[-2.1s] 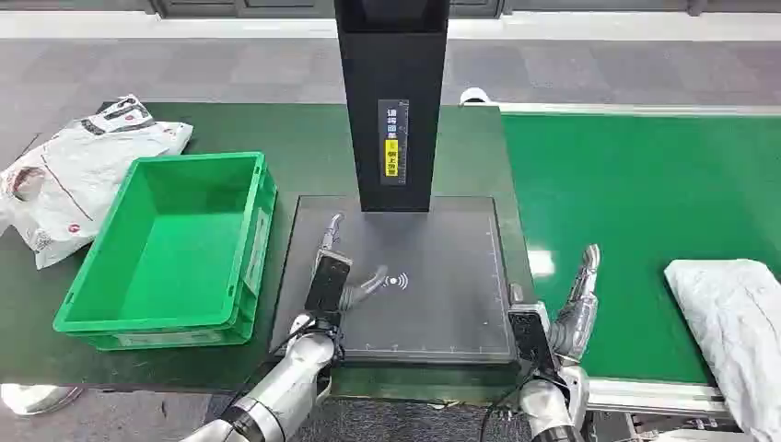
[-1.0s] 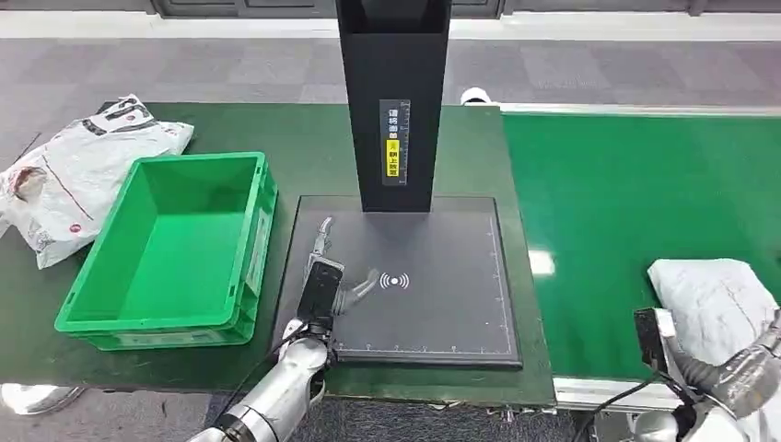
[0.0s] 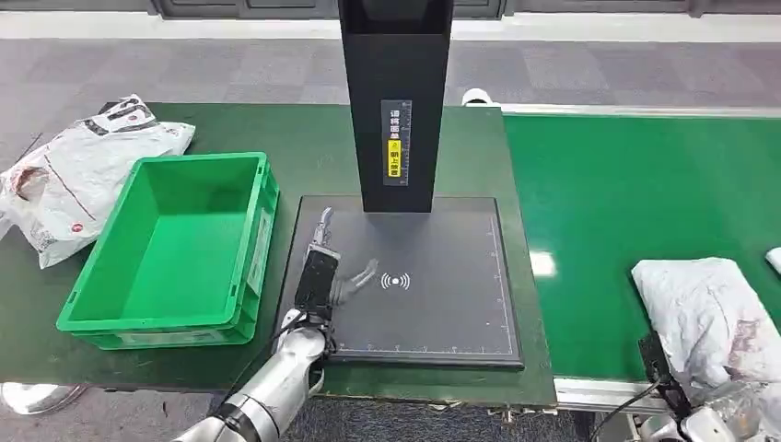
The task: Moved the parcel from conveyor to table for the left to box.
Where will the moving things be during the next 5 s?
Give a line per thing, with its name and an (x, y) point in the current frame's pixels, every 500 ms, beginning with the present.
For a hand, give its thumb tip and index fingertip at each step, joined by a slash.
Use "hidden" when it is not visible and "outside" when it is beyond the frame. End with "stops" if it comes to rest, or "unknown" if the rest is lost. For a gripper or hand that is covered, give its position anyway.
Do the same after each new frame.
pale grey plastic parcel: (710, 332) (689, 330) (552, 232) (405, 247) (399, 257) (398, 272) (399, 275) (400, 275) (382, 257) (270, 173) (155, 150)
white parcel with red logo: (775, 260) (770, 264) (768, 265) (765, 267) (762, 270) (760, 273) (756, 276) (753, 279) (749, 282) (746, 285) (743, 289)
left robot hand: (375, 261)/(330, 209) (372, 259)/(326, 208) (366, 250)/(317, 194) (361, 232)/(310, 177) (356, 227)/(304, 177) (335, 225)/(278, 184) (353, 247)/(316, 209) (383, 276)/(372, 239) (378, 259)/(376, 226) (254, 162)/(235, 126) (128, 147)/(95, 115)
right robot hand: (693, 381)/(750, 381) (674, 364)/(714, 358) (571, 250)/(617, 239) (411, 260)/(449, 237) (402, 279)/(427, 257) (427, 276)/(481, 215) (450, 272)/(513, 207) (472, 268)/(534, 210) (484, 269)/(548, 215) (494, 277)/(563, 226) (501, 283)/(573, 236)

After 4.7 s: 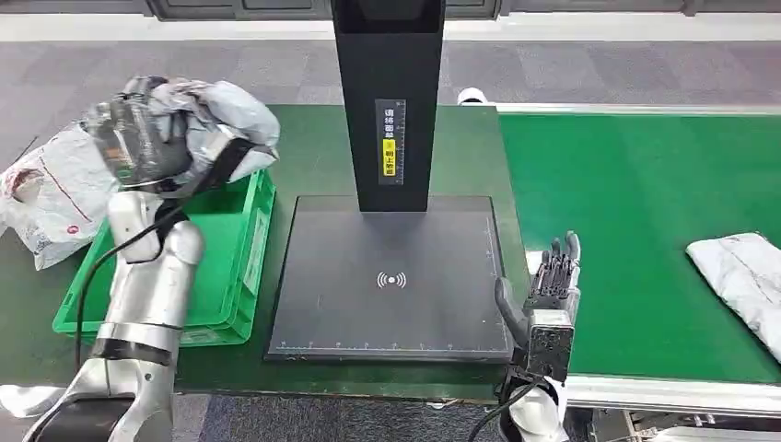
pale grey plastic parcel: (207, 128) (120, 165) (152, 208) (181, 239) (189, 233) stops
white parcel with red logo: (744, 287) (742, 291) (739, 295) (735, 300) (731, 305) (728, 307) (721, 311) (716, 311) (710, 311) (637, 268) (519, 195)
left robot hand: (187, 120)/(161, 81) (89, 165)/(51, 138) (158, 201)/(130, 177) (217, 215)/(180, 185) (212, 168)/(156, 143) (324, 220)/(291, 171) (396, 269)/(371, 213) (396, 270)/(369, 218) (383, 261)/(353, 215) (366, 252)/(331, 209) (347, 242)/(306, 201)
right robot hand: (500, 280)/(572, 232) (502, 286)/(574, 238) (504, 285)/(574, 235) (504, 286)/(572, 235) (518, 275)/(590, 232) (557, 277)/(642, 239) (640, 315)/(746, 297) (669, 334)/(758, 332) (682, 347)/(745, 358) (641, 313)/(686, 317) (565, 248)/(598, 230)

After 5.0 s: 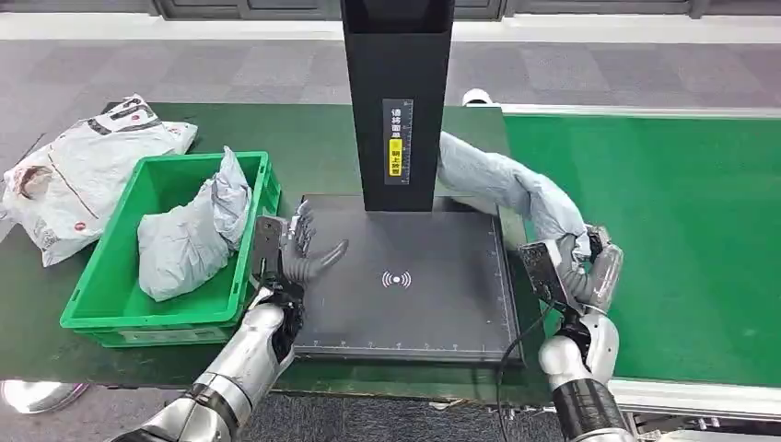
white parcel with red logo: (519, 195) (470, 231) (441, 260) (440, 270) (439, 277) (438, 271) (416, 246) (265, 163) (128, 122) (160, 175) (189, 201)
white parcel with faded red print: hidden hidden hidden hidden (777, 268) (774, 274) (771, 279) (768, 283) (764, 287) (761, 293) (758, 297)
left robot hand: (347, 242)/(306, 201) (331, 228)/(285, 187) (305, 215)/(250, 179) (332, 236)/(285, 183) (368, 270)/(335, 200) (410, 316)/(402, 253) (383, 278)/(374, 245) (237, 201)/(198, 168) (108, 170)/(51, 136) (174, 214)/(141, 191) (222, 232)/(202, 212)
right robot hand: (565, 248)/(598, 230) (473, 275)/(501, 263) (415, 288)/(419, 254) (447, 273)/(488, 221) (483, 255)/(556, 195) (517, 242)/(594, 201) (525, 253)/(602, 215) (535, 262)/(615, 227) (544, 269)/(626, 238) (543, 269)/(625, 233) (549, 267)/(633, 231)

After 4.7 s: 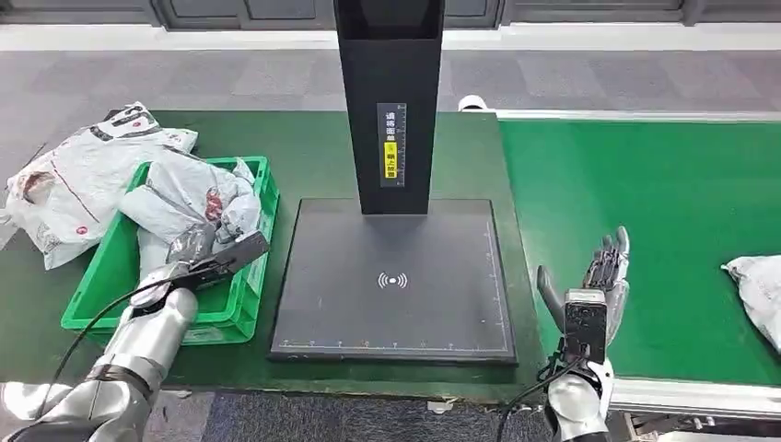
white parcel with faded red print: (759, 295) (757, 299) (754, 302) (752, 305) (750, 310) (747, 315) (744, 320) (740, 325) (735, 331) (718, 335) (589, 255)
left robot hand: (226, 242)/(205, 225) (219, 225)/(199, 204) (212, 208)/(194, 183) (205, 190)/(188, 162) (276, 227)/(275, 174) (376, 264)/(361, 201) (381, 275)/(352, 213) (377, 273)/(349, 213) (378, 272)/(351, 213) (371, 272)/(344, 215) (360, 271)/(327, 214)
right robot hand: (541, 266)/(622, 227) (555, 268)/(639, 234) (570, 270)/(657, 241) (585, 272)/(674, 248) (594, 287)/(686, 247) (640, 318)/(728, 305) (687, 361)/(778, 356) (689, 365)/(775, 364) (686, 369)/(760, 373) (669, 362)/(720, 354) (577, 285)/(615, 266)

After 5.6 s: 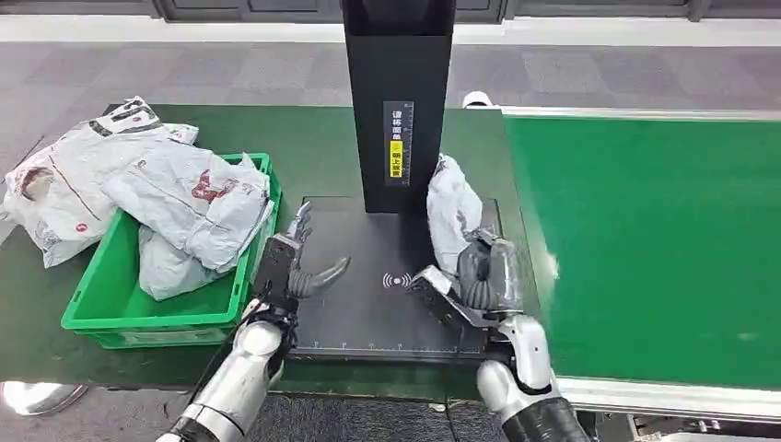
white parcel with faded red print: (456, 232) (444, 250) (448, 271) (444, 278) (445, 278) (448, 278) (440, 270) (367, 226) (242, 171) (121, 169) (165, 202)
left robot hand: (349, 258)/(309, 203) (344, 250)/(304, 197) (336, 241)/(292, 192) (327, 234)/(279, 189) (359, 263)/(322, 208) (417, 335)/(410, 260) (400, 308)/(390, 260) (322, 257)/(304, 212) (197, 208)/(161, 156) (100, 228)/(41, 194) (195, 258)/(169, 233)
right robot hand: (454, 260)/(481, 232) (419, 269)/(452, 250) (409, 276)/(449, 240) (453, 267)/(508, 201) (480, 254)/(545, 195) (508, 234)/(578, 189) (507, 243)/(578, 196) (514, 245)/(587, 201) (526, 245)/(601, 207) (532, 258)/(608, 219) (533, 261)/(611, 218)

